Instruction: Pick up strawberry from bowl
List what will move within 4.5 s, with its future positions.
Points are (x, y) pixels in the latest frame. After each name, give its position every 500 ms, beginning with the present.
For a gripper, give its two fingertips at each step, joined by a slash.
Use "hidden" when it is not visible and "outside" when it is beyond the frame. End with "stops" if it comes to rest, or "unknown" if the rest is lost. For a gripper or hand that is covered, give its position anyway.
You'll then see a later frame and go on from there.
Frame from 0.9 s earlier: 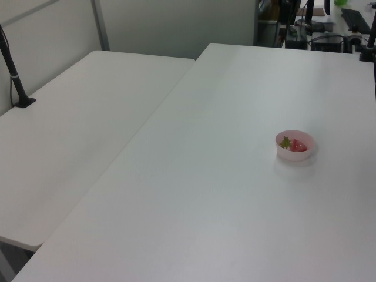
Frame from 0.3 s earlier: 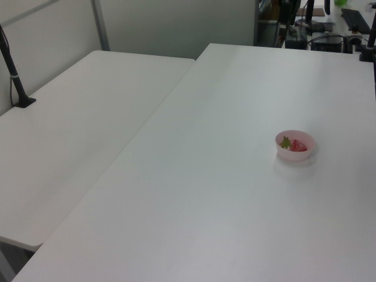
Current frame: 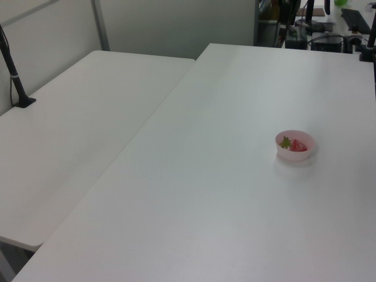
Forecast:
red strawberry: (295, 146) (295, 146) (295, 146) (295, 146) (295, 146) (293, 143) (294, 115) (291, 104) (287, 114) (286, 116)
gripper: (290, 26)/(282, 36) (289, 32)/(284, 42) (298, 80)/(291, 93) (293, 120)/(291, 134) (294, 139)/(294, 151) (296, 147)/(296, 154) (296, 113)/(296, 120) (291, 103)/(291, 109) (284, 111)/(284, 121) (280, 62)/(270, 76)

